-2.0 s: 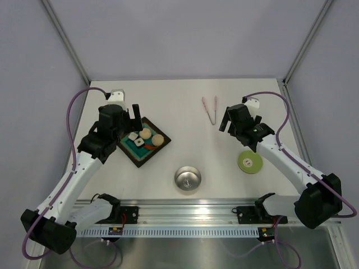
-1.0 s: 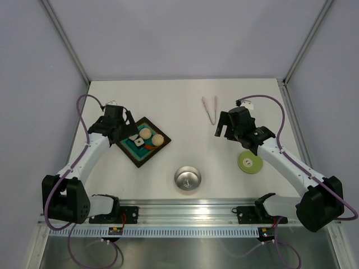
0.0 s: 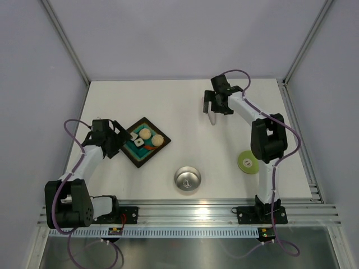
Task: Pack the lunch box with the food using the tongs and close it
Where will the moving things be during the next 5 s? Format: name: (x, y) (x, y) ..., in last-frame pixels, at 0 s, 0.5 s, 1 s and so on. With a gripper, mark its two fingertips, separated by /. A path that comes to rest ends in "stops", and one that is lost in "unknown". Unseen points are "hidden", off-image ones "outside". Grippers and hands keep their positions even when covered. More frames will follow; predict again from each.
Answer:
pink-tipped metal tongs: (211, 110) (211, 110) (210, 110) (205, 112) (191, 130) (199, 131) (212, 136) (215, 140) (217, 142) (217, 142) (208, 138)
round steel lunch box: (187, 179) (187, 179) (187, 179) (187, 179) (187, 179) (187, 179) (187, 179) (186, 178) (183, 174) (179, 164) (177, 163)
robot's left gripper: (119, 150)/(131, 137) (116, 148)/(127, 134) (114, 149)/(126, 135) (114, 150)/(126, 136) (114, 151)/(126, 137) (136, 150)/(151, 145) (159, 171)/(173, 172) (169, 174)/(175, 175) (173, 170)/(174, 170) (166, 160)/(166, 160) (159, 159)/(168, 160)
robot's right gripper: (207, 112)/(224, 114) (204, 116)/(219, 116) (209, 115)/(212, 115) (204, 113)/(207, 113) (192, 135)/(194, 134) (200, 137)/(202, 136) (214, 143)/(216, 143) (218, 149)/(220, 149) (218, 148)/(220, 148) (218, 148)/(220, 148) (215, 144)/(217, 144)

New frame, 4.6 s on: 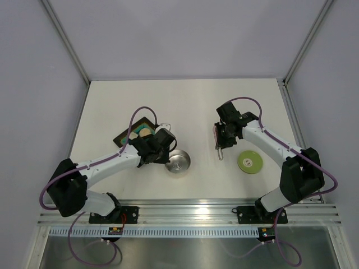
pink-tipped metal tongs: (217, 142) (207, 137) (196, 132) (186, 133) (177, 136) (173, 138) (171, 141) (172, 137) (188, 110) (186, 110) (182, 115)
robot's left gripper: (165, 159)/(165, 159) (158, 159)/(168, 160) (139, 143)/(153, 140) (124, 145)/(138, 138) (121, 146)/(135, 138) (120, 146)/(134, 139) (117, 148)/(132, 140) (116, 148)/(131, 140) (117, 140)/(133, 133) (122, 130)/(138, 124) (126, 131)/(143, 125)
robot's right gripper: (218, 148)/(220, 148) (213, 142)/(215, 142) (199, 138)/(201, 137) (187, 137)/(191, 134) (180, 141)/(183, 138) (176, 142)/(180, 137) (175, 145)/(179, 140) (175, 142)/(179, 138) (191, 115)/(196, 115) (185, 116)/(189, 117) (175, 119)/(188, 122)

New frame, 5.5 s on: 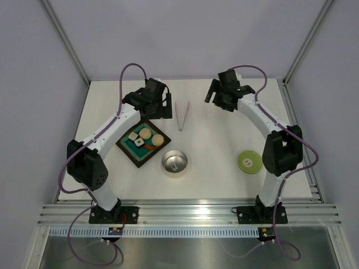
pink-tipped metal tongs: (182, 115) (182, 115) (182, 115) (182, 115) (182, 115) (182, 115) (179, 115) (169, 118) (155, 131) (145, 145) (144, 147)
robot's left gripper: (147, 117)/(167, 116) (169, 115)/(187, 116) (174, 121)/(189, 121) (175, 122)/(188, 122) (175, 120)/(186, 120) (176, 121)/(186, 121) (179, 122)/(182, 122) (167, 119)/(170, 120) (152, 135)/(156, 135) (141, 148)/(145, 149) (140, 149)/(145, 150)
robot's right gripper: (206, 102)/(222, 108) (219, 115)/(236, 121) (222, 119)/(240, 126) stops

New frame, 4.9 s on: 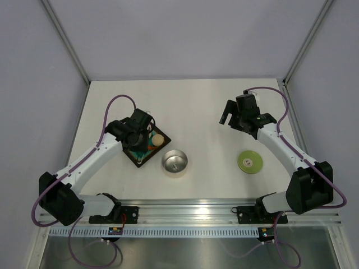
pink-tipped metal tongs: (143, 147) (146, 146) (147, 145) (145, 147) (142, 151) (138, 154) (137, 156) (139, 155) (140, 154) stops
robot's left gripper: (140, 150)/(145, 150) (140, 149)/(146, 150) (140, 149)/(148, 150) (142, 149)/(148, 149) (140, 154)/(146, 154) (133, 159)/(140, 159) (134, 164)/(141, 162) (137, 161)/(143, 159) (139, 159)/(146, 156) stops

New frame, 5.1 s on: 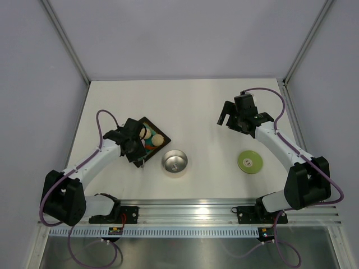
pink-tipped metal tongs: (140, 152) (136, 154) (136, 151) (143, 153) (154, 159) (162, 164) (163, 166) (164, 168) (163, 169) (158, 162) (152, 153)
white sushi roll with dark centre: hidden (137, 143) (138, 140) (147, 141) (163, 148) (174, 155) (175, 157) (176, 161) (178, 167) stops
robot's left gripper: (138, 159)/(144, 156) (133, 161)/(139, 159) (132, 156)/(138, 155) (139, 157)/(145, 157) (152, 164)/(157, 165) (154, 169)/(159, 171) (156, 169)/(161, 171) (156, 172)/(162, 174) (157, 172)/(162, 174) (159, 167)/(163, 169) (146, 154)/(150, 155)

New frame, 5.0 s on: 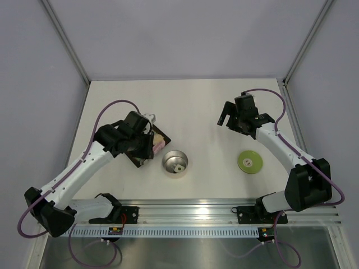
pink-tipped metal tongs: (153, 153) (134, 151) (139, 146) (143, 146) (139, 151) (150, 157) (151, 156) (147, 154) (143, 154) (143, 148) (136, 149)
orange-red shrimp: hidden (150, 147) (150, 147) (151, 148) (151, 148) (151, 148) (151, 148) (150, 148) (146, 147) (144, 145) (143, 146)
robot's left gripper: (148, 156)/(152, 156) (131, 158)/(135, 157) (138, 151)/(141, 150) (142, 151)/(145, 150) (137, 155)/(141, 155) (147, 162)/(150, 162) (148, 160)/(151, 160) (144, 157)/(147, 157) (141, 158)/(144, 158) (140, 152)/(143, 152) (132, 154)/(136, 154)

